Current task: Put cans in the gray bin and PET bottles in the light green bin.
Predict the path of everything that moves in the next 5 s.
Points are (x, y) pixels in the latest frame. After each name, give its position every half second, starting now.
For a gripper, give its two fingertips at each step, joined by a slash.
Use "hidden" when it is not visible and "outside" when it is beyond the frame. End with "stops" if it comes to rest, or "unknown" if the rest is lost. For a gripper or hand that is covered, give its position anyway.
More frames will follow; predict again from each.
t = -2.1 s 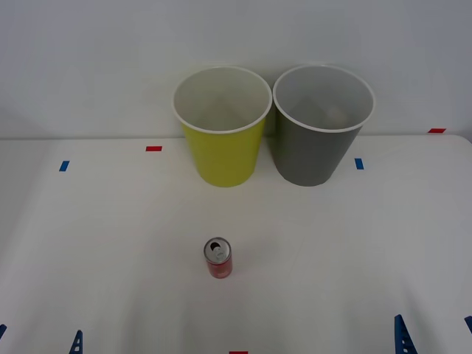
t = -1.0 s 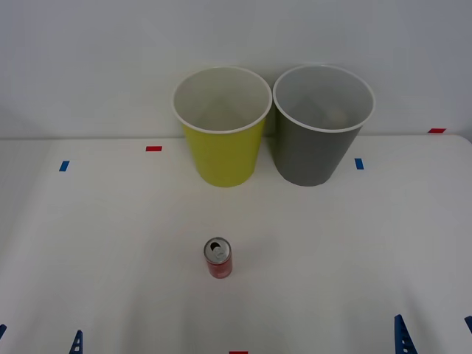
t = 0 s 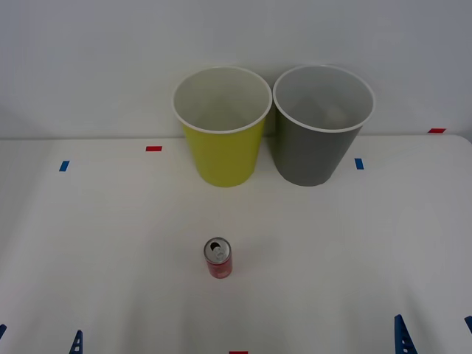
robot's left gripper: (76, 334)/(7, 328) (76, 334)/(7, 328) (76, 334)/(7, 328) (76, 334)/(7, 328) (87, 332)/(22, 320) (114, 323)/(63, 294) (149, 309)/(108, 274) (179, 300)/(143, 262) (193, 290)/(159, 252) (212, 287)/(180, 248) (231, 278)/(200, 240)

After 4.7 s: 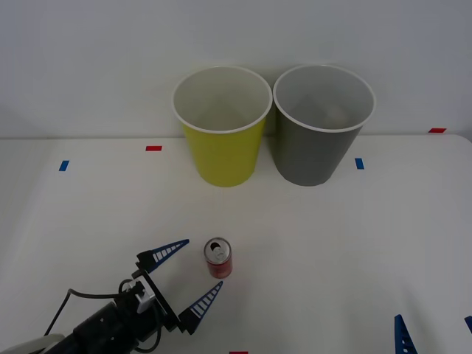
red soda can: (218, 258) (218, 258) (218, 258) (218, 258) (218, 259) (220, 255) (222, 251) (215, 227) (209, 203) (187, 151) (165, 99)
robot's left gripper: (220, 283)/(190, 244) (237, 278)/(207, 239) (244, 270)/(213, 232) (238, 260)/(221, 239) (231, 250)/(230, 249) (231, 250)/(230, 249) (236, 242)/(235, 241) (236, 217)/(235, 215) (222, 194)/(221, 192) (195, 151)/(194, 149) (189, 82)/(187, 81)

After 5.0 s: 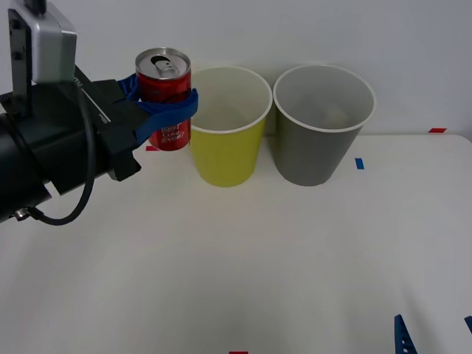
red soda can: (165, 99) (187, 61) (209, 23) (260, 8) (299, 5) (324, 4) (323, 6) (323, 5) (327, 8) (331, 11) (336, 15)
robot's left gripper: (189, 82)/(187, 81) (200, 26)/(198, 24) outside outside outside outside outside outside outside outside outside

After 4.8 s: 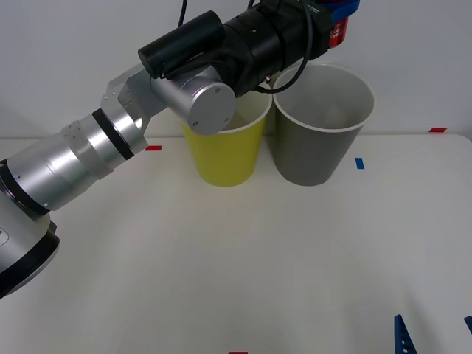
red soda can: (333, 12) (340, 21) (345, 29) hidden hidden hidden hidden hidden hidden hidden hidden
robot's left gripper: outside (356, 5)/(354, 4) (361, 16)/(359, 15) (380, 26)/(339, 4) (384, 23)/outside (372, 12)/outside (317, 8)/outside (253, 34)/(207, 1) (206, 64)/(161, 31) (172, 111)/(127, 78) (143, 163)/(96, 132)

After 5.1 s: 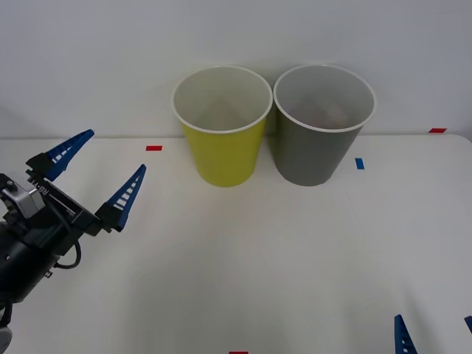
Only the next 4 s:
robot's left gripper: (141, 168)/(94, 136) (121, 198)/(67, 176) (100, 242)/(45, 228) (84, 275)/(25, 264) (74, 328)/(9, 321) (75, 353)/(12, 344) outside/(6, 352) stops

